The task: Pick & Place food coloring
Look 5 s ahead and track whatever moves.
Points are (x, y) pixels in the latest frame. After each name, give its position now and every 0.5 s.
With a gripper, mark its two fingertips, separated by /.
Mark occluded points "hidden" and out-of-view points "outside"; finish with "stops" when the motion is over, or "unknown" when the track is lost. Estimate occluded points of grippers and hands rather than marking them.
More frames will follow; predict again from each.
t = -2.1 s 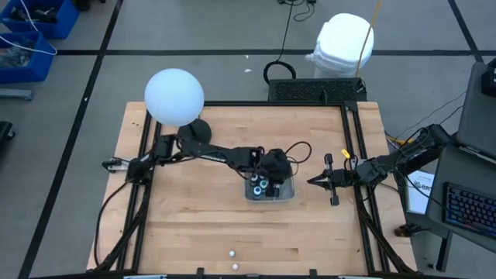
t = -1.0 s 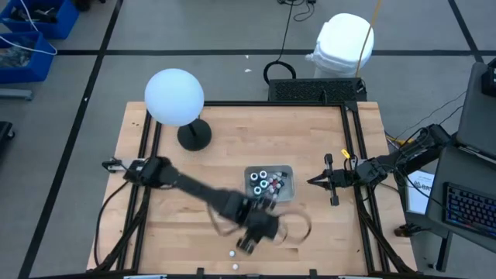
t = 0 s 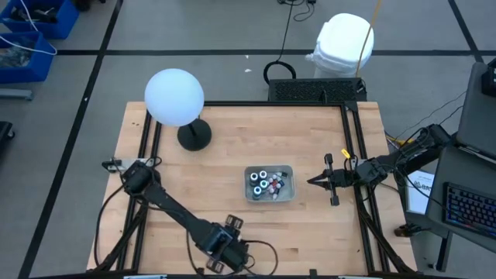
red food coloring bottle: hidden (235, 267) (235, 267) (235, 267) (235, 267) (235, 267) (235, 267) (235, 267) (235, 267) (239, 260) (257, 224)
robot's left gripper: (234, 238)/(229, 249) (225, 222)/(224, 229) (224, 207)/(224, 208) (223, 221)/(223, 223) (221, 216)/(221, 218) (221, 215)/(221, 216) stops
robot's right gripper: (307, 181)/(307, 181) (307, 180)/(307, 180) (283, 190)/(283, 190) (253, 229)/(253, 229) (234, 266)/(229, 258) (234, 275)/(228, 266) (235, 272)/(230, 263) (235, 271)/(230, 264) (235, 273)/(232, 267) (234, 266)/(232, 263) (259, 214)/(259, 210)

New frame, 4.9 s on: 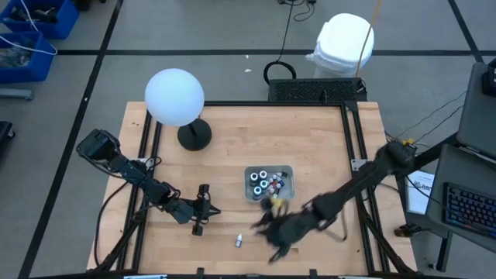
red food coloring bottle: (255, 229) (267, 201) (277, 179) stops
robot's left gripper: (222, 212)/(221, 213) (221, 212)/(221, 213) (221, 212)/(221, 213) (221, 211)/(221, 213) (221, 212)/(221, 213) (221, 211)/(221, 213) (221, 211)/(221, 213) (233, 226)/(233, 226) (242, 237)/(243, 241) (234, 232)/(242, 244) (231, 235)/(242, 245)
robot's right gripper: (251, 233)/(250, 229) (276, 183)/(276, 180) (274, 179)/(274, 176) (274, 181)/(274, 178) (273, 182)/(274, 176) (283, 170)/(283, 165) (308, 168)/(308, 167) stops

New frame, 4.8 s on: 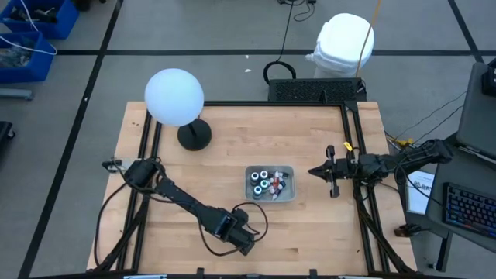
blue food coloring bottle: hidden hidden hidden hidden hidden (262, 229) (261, 230) (261, 229) (261, 229) (260, 229) (268, 212)
robot's left gripper: (233, 231)/(244, 242) (231, 234)/(240, 242) (233, 231)/(236, 238) (245, 234)/(245, 238) (253, 232)/(254, 236) (259, 226)/(259, 231) (259, 226)/(259, 230) (260, 224)/(260, 229) (260, 224)/(260, 228) (260, 223)/(259, 235) (232, 207)/(235, 224)
robot's right gripper: (308, 171)/(308, 171) (308, 171)/(308, 171) (308, 171)/(308, 171) (308, 172)/(308, 172) (308, 197)/(308, 197) (278, 224)/(276, 218) (263, 230)/(261, 225) (259, 227)/(258, 224) (259, 226)/(258, 225) (259, 227)/(258, 226) (268, 212)/(267, 211)

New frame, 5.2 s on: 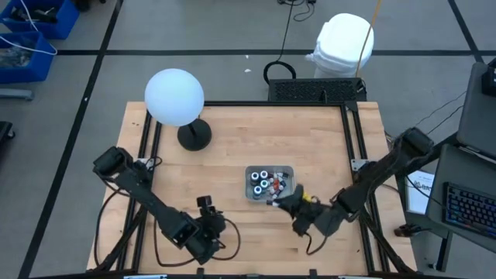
blue food coloring bottle: (272, 203) (271, 180) hidden hidden hidden hidden (269, 177) stops
robot's left gripper: (225, 212)/(226, 222) (225, 215)/(225, 217) (225, 215)/(225, 217) (226, 215)/(226, 217) (228, 219)/(228, 220) (229, 218)/(229, 219) (239, 218)/(239, 218) (206, 188)/(205, 188) (191, 177)/(191, 177) (191, 180)/(191, 180) (197, 174)/(197, 174)
robot's right gripper: (274, 204)/(274, 202) (281, 183)/(280, 181) (279, 181)/(278, 179) (280, 177)/(279, 175) (279, 177)/(278, 175) (281, 177)/(278, 171) (276, 182)/(275, 178) (305, 176)/(305, 176) (312, 163)/(312, 163) stops

